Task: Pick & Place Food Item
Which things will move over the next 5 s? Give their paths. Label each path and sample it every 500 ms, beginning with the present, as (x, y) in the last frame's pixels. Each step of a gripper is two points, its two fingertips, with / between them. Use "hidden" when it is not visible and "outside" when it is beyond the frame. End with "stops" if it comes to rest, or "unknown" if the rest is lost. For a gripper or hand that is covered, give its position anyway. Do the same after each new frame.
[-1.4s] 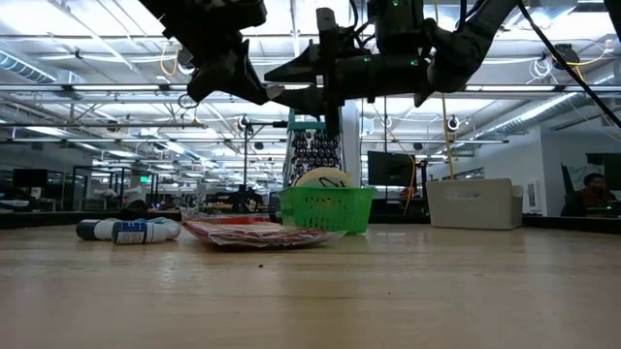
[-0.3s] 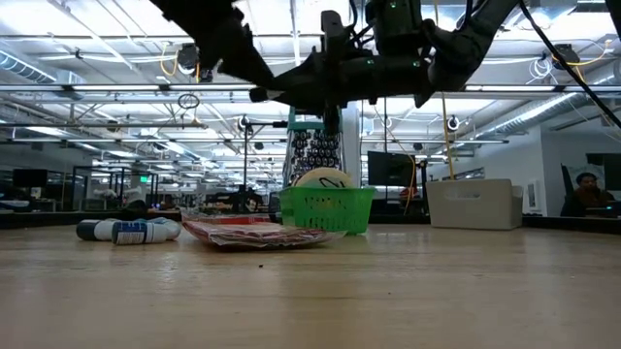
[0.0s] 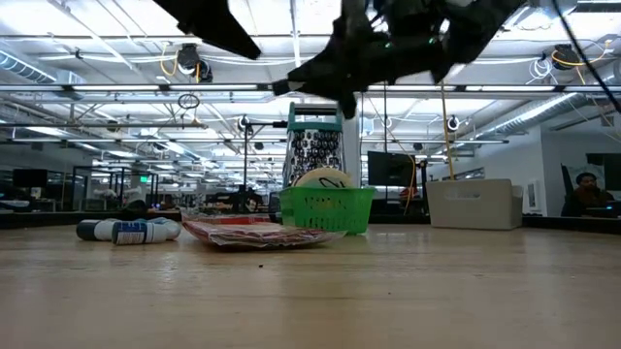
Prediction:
robot's left gripper: (257, 56)/(260, 55) (213, 85)/(218, 83) (207, 104)/(214, 104) (208, 104)/(217, 101) (211, 96)/(221, 91) (213, 92)/(223, 86) (213, 92)/(223, 86) (208, 118)/(209, 105) (122, 170)/(99, 152) (102, 228)/(69, 230) (114, 238)/(84, 243)
robot's right gripper: (292, 74)/(293, 80) (429, 23)/(425, 33) outside outside outside outside outside/(615, 68) (392, 50)/(394, 56) (388, 83)/(390, 89) (387, 88)/(389, 94) (387, 89)/(389, 94)

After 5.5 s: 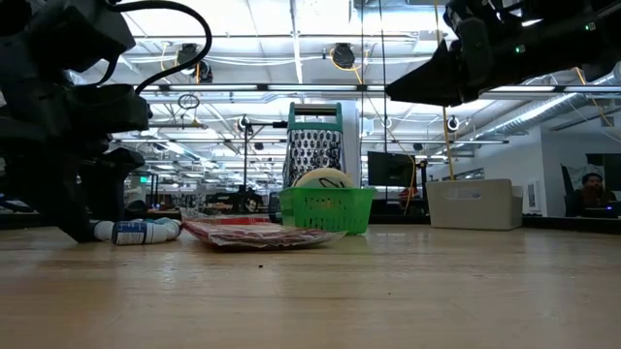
small white bottle with dark label: (102, 231) (130, 201) (178, 151) (255, 93) (298, 91) (303, 100) (302, 103) (302, 105) (303, 108) (318, 104) (336, 95)
robot's left gripper: (124, 233)/(94, 239) (115, 235)/(101, 238) (166, 178)/(160, 181) (263, 77)/(263, 82) (305, 96)/(305, 104) (305, 96)/(306, 104) (304, 101)/(304, 109) (304, 101)/(304, 111) (298, 93)/(302, 109) (268, 70)/(267, 74) (232, 82)/(223, 74)
robot's right gripper: (387, 90)/(390, 95) (387, 92)/(390, 97) (387, 92)/(390, 98) (377, 92)/(381, 107) (325, 79)/(332, 104) (288, 81)/(296, 105) (290, 92)/(295, 109) (292, 100)/(295, 109) (292, 104)/(295, 111) (305, 97)/(307, 103) (356, 80)/(356, 87)

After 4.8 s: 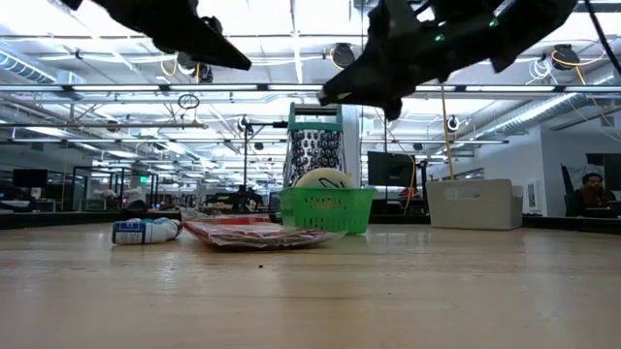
robot's left gripper: (250, 66)/(239, 59) (210, 76)/(206, 63) (205, 72)/(201, 58) (205, 71)/(201, 57) (206, 63)/(201, 47) (206, 63)/(201, 47) (206, 63)/(201, 47) (206, 64)/(201, 46) (206, 66)/(201, 47) (173, 140)/(162, 117) (143, 180)/(119, 174)
robot's right gripper: (326, 88)/(328, 95) (453, 18)/(446, 30) outside outside outside outside outside outside outside (398, 57)/(391, 75) (388, 87)/(384, 102)

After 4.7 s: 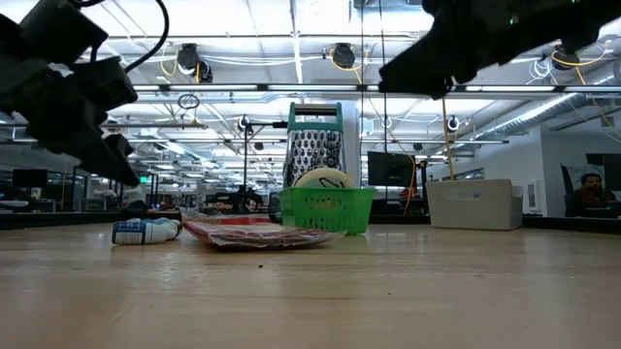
small white drink bottle: (147, 227) (147, 227) (147, 227) (150, 226) (153, 226) (153, 226) (153, 226) (156, 224) (159, 223) (186, 195) (251, 128)
robot's left gripper: (139, 180)/(121, 166) (140, 193)/(117, 190) (146, 227)/(127, 232) (165, 217)/(152, 221) (168, 214)/(170, 209) (161, 220)/(166, 211) (158, 230)/(156, 233) (158, 238)/(158, 243) (156, 242)/(155, 244) (191, 198)/(190, 201) (251, 114)/(250, 119)
robot's right gripper: (381, 72)/(378, 86) (395, 83)/(389, 100) (396, 85)/(390, 102) (397, 87)/(391, 103) (397, 87)/(391, 103) (397, 87)/(391, 103) (397, 89)/(391, 104) (397, 89)/(391, 104) (397, 89)/(391, 104) (397, 89)/(391, 104) (395, 80)/(389, 97)

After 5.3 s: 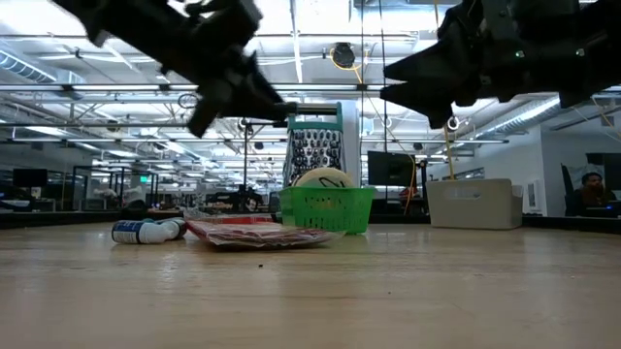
small white drink bottle: (283, 109) (312, 100) (329, 93) (335, 89) (336, 87) (337, 86) (339, 87) (361, 63) hidden hidden hidden
robot's left gripper: (287, 107)/(287, 114) (334, 96)/(333, 105) (327, 90)/(327, 99) (336, 83)/(336, 92) (343, 76)/(344, 84) (344, 77)/(344, 86) (343, 75)/(347, 86) (303, 63)/(309, 67) (258, 121)/(268, 120) (250, 137)/(264, 125) (249, 138)/(264, 126)
robot's right gripper: (383, 74)/(379, 93) (322, 72)/(324, 95) (328, 73)/(328, 99) (337, 75)/(341, 99) (337, 73)/(340, 97) (338, 78)/(339, 90) (338, 82)/(340, 91) (358, 58)/(357, 66) outside outside outside

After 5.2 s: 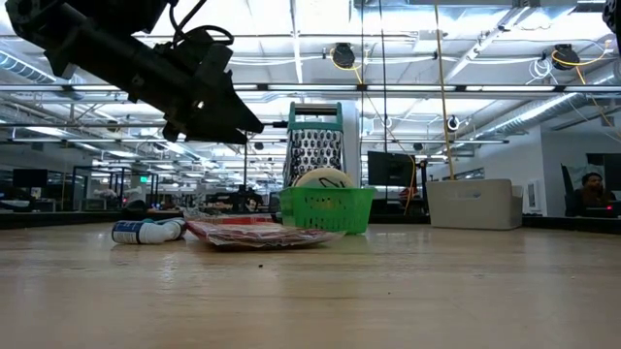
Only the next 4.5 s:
small bottle with teal-blue label: (164, 228) (164, 228) (164, 228) (164, 228) (164, 228) (164, 228) (150, 228) (79, 229) (2, 230) hidden
robot's left gripper: (249, 138)/(264, 127) (249, 138)/(264, 127) (249, 138)/(264, 127) (251, 136)/(266, 122) (192, 202)/(204, 194) (161, 214)/(183, 209) (163, 215)/(181, 211) (158, 233)/(179, 231) (114, 206)/(111, 206) (12, 211)/outside

